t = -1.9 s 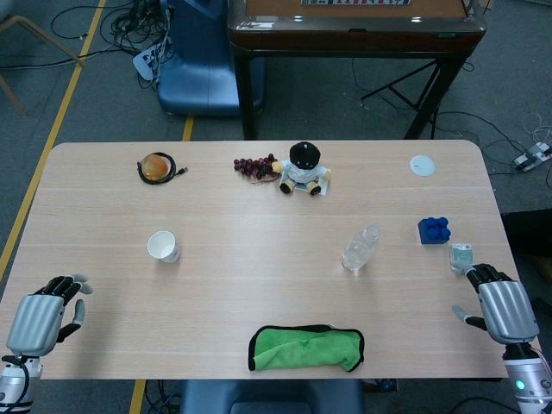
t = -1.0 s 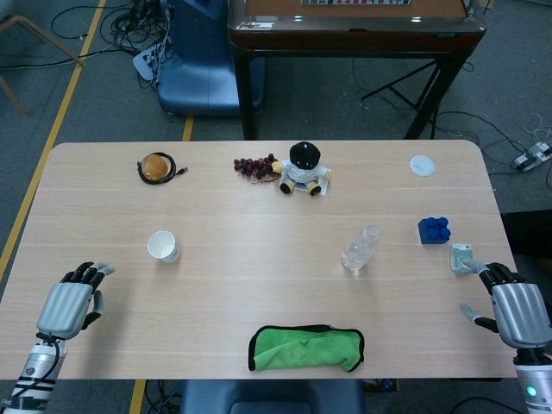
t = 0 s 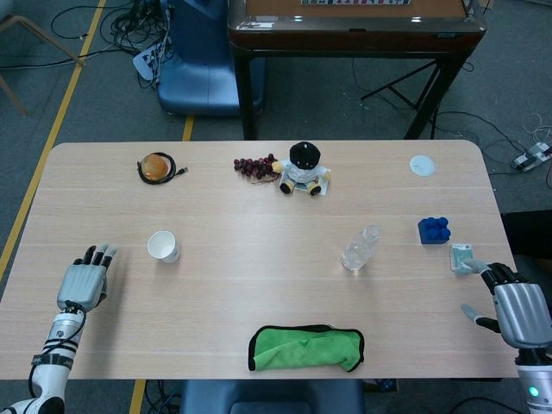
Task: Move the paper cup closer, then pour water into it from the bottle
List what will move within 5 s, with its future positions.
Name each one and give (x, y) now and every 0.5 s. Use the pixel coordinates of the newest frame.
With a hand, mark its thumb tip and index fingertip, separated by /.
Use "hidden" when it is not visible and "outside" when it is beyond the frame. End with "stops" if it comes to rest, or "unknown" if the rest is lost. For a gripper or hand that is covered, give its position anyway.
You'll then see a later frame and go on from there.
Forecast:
white paper cup: (163, 247) (163, 247) (169, 245) (188, 244) (213, 243) (238, 244) (256, 239) (257, 237) (264, 238) (287, 242) (298, 244)
left robot hand: (105, 278)/(116, 249) (123, 275)/(134, 246) (143, 273)/(152, 245) (164, 273)/(174, 245) (188, 270)/(199, 243) (214, 271)/(227, 246) (235, 267)/(247, 243) (233, 261)/(241, 235) (241, 261)/(251, 237) (264, 268)/(276, 244) (266, 273)/(279, 248)

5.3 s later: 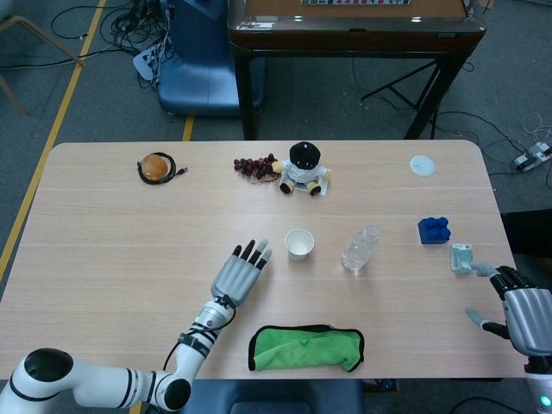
clear plastic water bottle: (361, 248) (361, 248) (361, 248) (361, 248) (361, 248) (361, 248) (361, 248) (361, 248) (360, 248) (357, 246) (354, 236)
left robot hand: (257, 275)/(271, 250) (170, 283)/(186, 253) (114, 310)/(127, 273) (98, 324)/(106, 284) stops
right robot hand: (467, 310)/(471, 265) (458, 305)/(460, 261) (435, 298)/(440, 251) (405, 278)/(411, 231) (382, 269)/(385, 224) (366, 268)/(366, 224) (356, 268)/(354, 225) (352, 266)/(350, 228) (347, 263)/(347, 232) (343, 258)/(346, 233) (338, 248)/(343, 224)

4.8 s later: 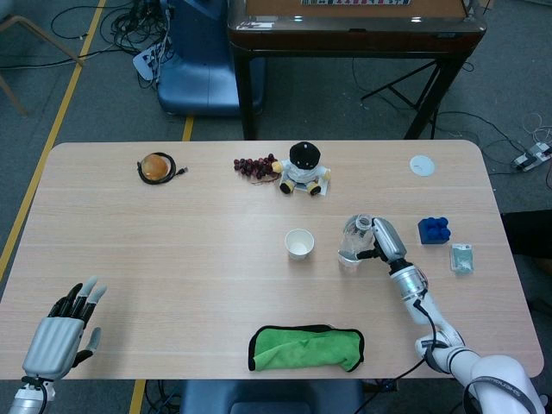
clear plastic water bottle: (354, 241) (352, 226) (351, 219) (356, 214) (359, 214) (358, 216) (354, 215) (352, 213) (351, 212) (348, 218) (336, 227)
right robot hand: (339, 252)/(344, 229) (339, 241)/(341, 215) (346, 232)/(341, 204) (354, 227)/(343, 204) (354, 228)/(342, 208) (351, 231)/(338, 212) (346, 232)/(332, 214) (342, 231)/(328, 213) (342, 230)/(327, 212) (342, 233)/(328, 212) (333, 242)/(327, 216)

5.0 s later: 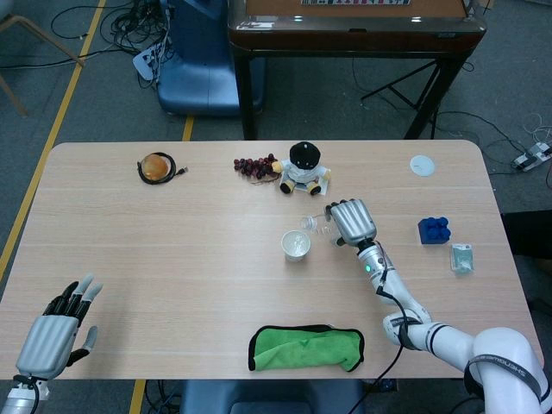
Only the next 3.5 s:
clear plastic water bottle: (336, 227) (346, 234) (361, 244) (351, 253) (345, 250) (349, 248) stops
left robot hand: (94, 327)/(102, 284) (100, 329)/(108, 288) (103, 330)/(112, 289) (102, 329)/(110, 288) (102, 329)/(110, 287) (102, 329)/(112, 288) (105, 325)/(113, 285) (98, 322)/(104, 280)
right robot hand: (333, 242)/(327, 216) (332, 246)/(336, 221) (342, 254)/(349, 233) (334, 261)/(339, 236) (337, 263)/(345, 210) (360, 267)/(365, 213) (399, 284)/(399, 231) (435, 302)/(435, 249)

